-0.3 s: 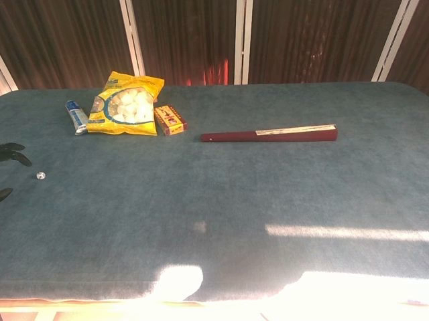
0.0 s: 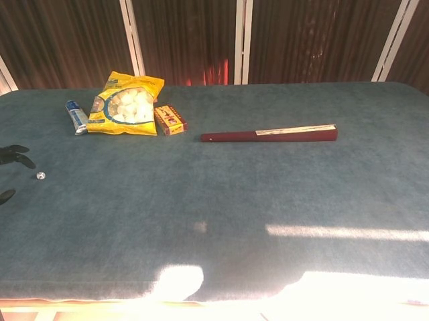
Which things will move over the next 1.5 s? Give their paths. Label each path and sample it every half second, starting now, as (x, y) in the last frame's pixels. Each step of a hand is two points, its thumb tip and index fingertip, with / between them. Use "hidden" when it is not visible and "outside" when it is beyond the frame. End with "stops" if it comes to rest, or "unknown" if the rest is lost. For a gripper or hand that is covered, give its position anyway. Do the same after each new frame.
black robot hand: (15, 191)/(35, 168) (18, 194)/(39, 173) (20, 199)/(41, 177) (8, 186)/(28, 158)

